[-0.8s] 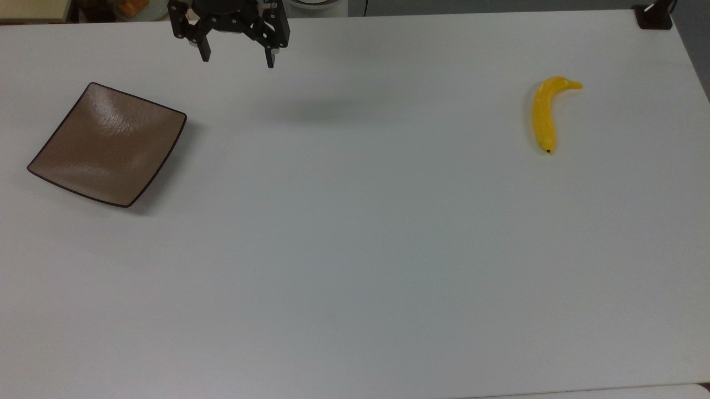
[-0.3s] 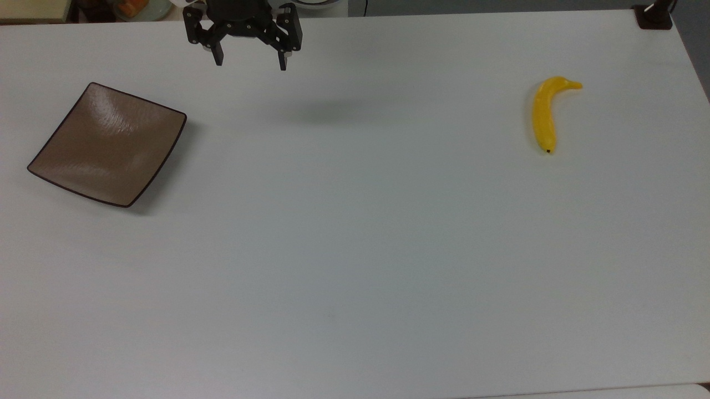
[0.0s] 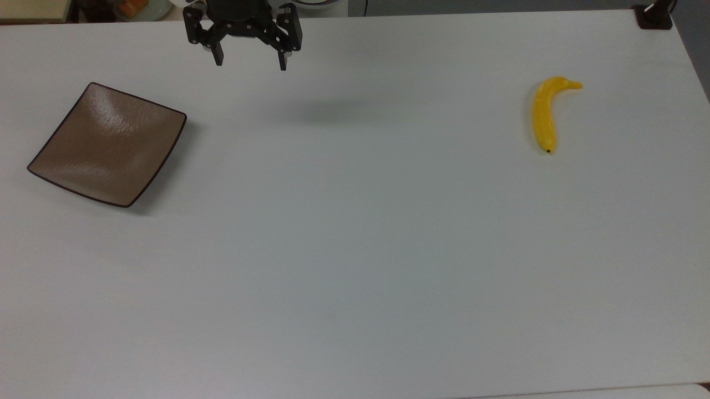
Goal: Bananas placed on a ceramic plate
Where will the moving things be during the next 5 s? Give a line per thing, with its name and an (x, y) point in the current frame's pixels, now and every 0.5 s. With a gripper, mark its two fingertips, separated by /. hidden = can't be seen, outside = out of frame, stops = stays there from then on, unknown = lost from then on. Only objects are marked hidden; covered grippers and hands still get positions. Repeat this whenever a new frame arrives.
gripper: (222, 62)/(280, 66) (223, 62)/(281, 66) (247, 70)/(304, 74) (364, 63)/(420, 66) (481, 63)/(535, 63) (528, 76)/(580, 76) (529, 84)/(577, 84) (525, 95)/(571, 96) (524, 101)/(559, 101) (534, 103)/(550, 103) (535, 112)/(552, 112)

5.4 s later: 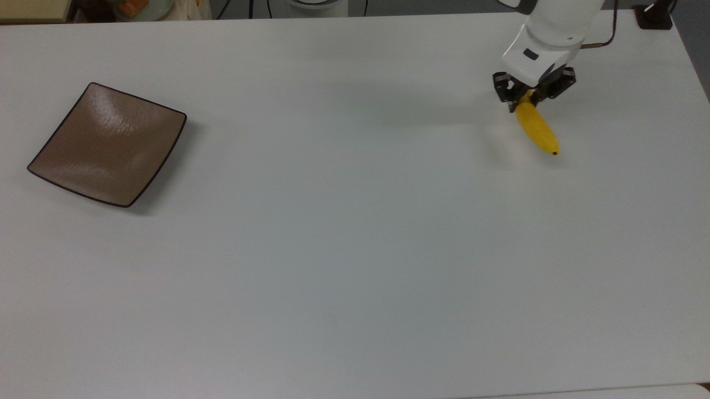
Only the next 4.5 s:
yellow banana: (534, 114) (451, 133) (354, 145) (262, 140) (187, 131) (137, 138) (112, 146) (107, 144) stops
gripper: (512, 109)/(529, 108) (436, 125)/(452, 123) (333, 138)/(351, 138) (242, 132)/(261, 132) (165, 126)/(184, 126) (121, 117)/(144, 118) (97, 111)/(150, 113) (132, 109)/(185, 110) (193, 93)/(249, 95) (267, 55)/(326, 53)

